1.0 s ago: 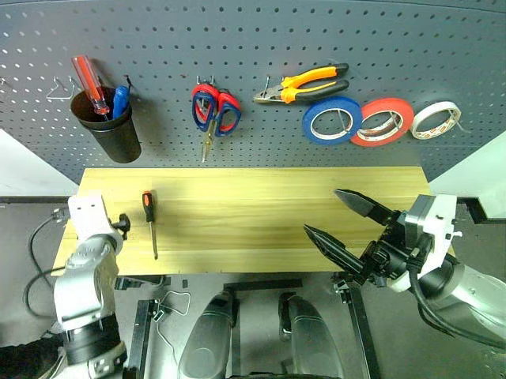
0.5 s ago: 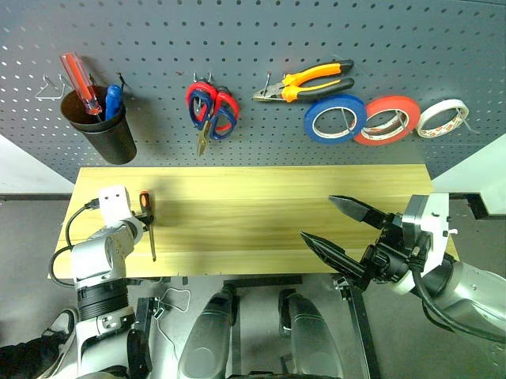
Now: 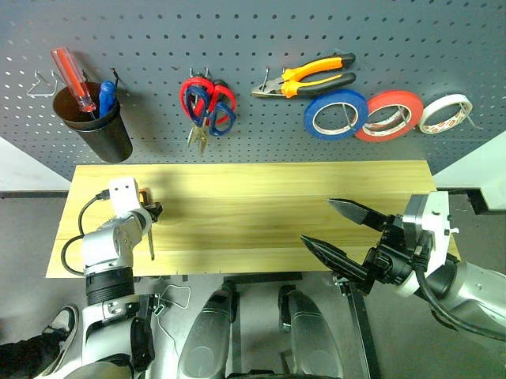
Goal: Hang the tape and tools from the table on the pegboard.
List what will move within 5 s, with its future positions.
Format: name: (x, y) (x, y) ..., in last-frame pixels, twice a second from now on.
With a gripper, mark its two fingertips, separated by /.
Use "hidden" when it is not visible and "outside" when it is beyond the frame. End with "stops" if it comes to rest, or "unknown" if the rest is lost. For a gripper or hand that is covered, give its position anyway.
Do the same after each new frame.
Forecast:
black and orange screwdriver: (146, 217) (146, 215) (157, 211) (174, 206) (191, 202) (181, 175) (131, 112) (114, 65) (122, 69) (114, 115) (101, 135)
left gripper: (133, 210)/(157, 208) (139, 211)/(153, 210) (152, 209)/(161, 208) (169, 204)/(178, 205) (185, 200)/(195, 202) (176, 172)/(186, 174) (122, 110)/(138, 110) (105, 63)/(122, 63) (113, 68)/(129, 68) (96, 103)/(122, 102) (98, 90)/(142, 96)
right gripper: (300, 235)/(328, 199) (304, 238)/(329, 202) (305, 230)/(332, 193) (306, 217)/(334, 179) (306, 203)/(335, 165) (304, 194)/(330, 152) (307, 185)/(331, 142) (312, 173)/(337, 124) (314, 167)/(339, 115) (318, 176)/(343, 129) (317, 183)/(342, 140)

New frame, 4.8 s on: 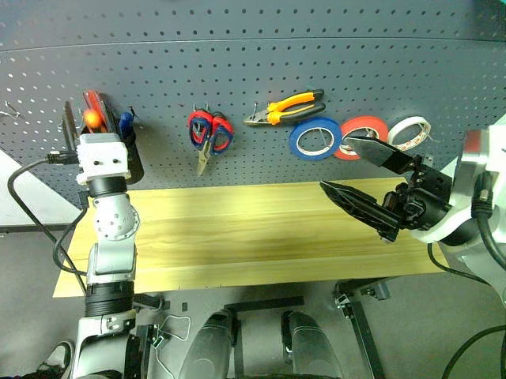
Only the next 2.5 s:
black and orange screwdriver: (99, 133) (104, 137) (110, 149) (121, 162) (131, 167) (137, 166)
left gripper: (67, 102)/(108, 101) (143, 72)/(194, 88) (210, 167)/(238, 183) (220, 228)/(239, 243) (208, 247)/(225, 261) (206, 250)/(222, 264)
right gripper: (319, 182)/(344, 138) (314, 186)/(340, 143) (306, 215)/(337, 194) (324, 252)/(359, 246) (328, 261)/(363, 257) (321, 256)/(353, 250)

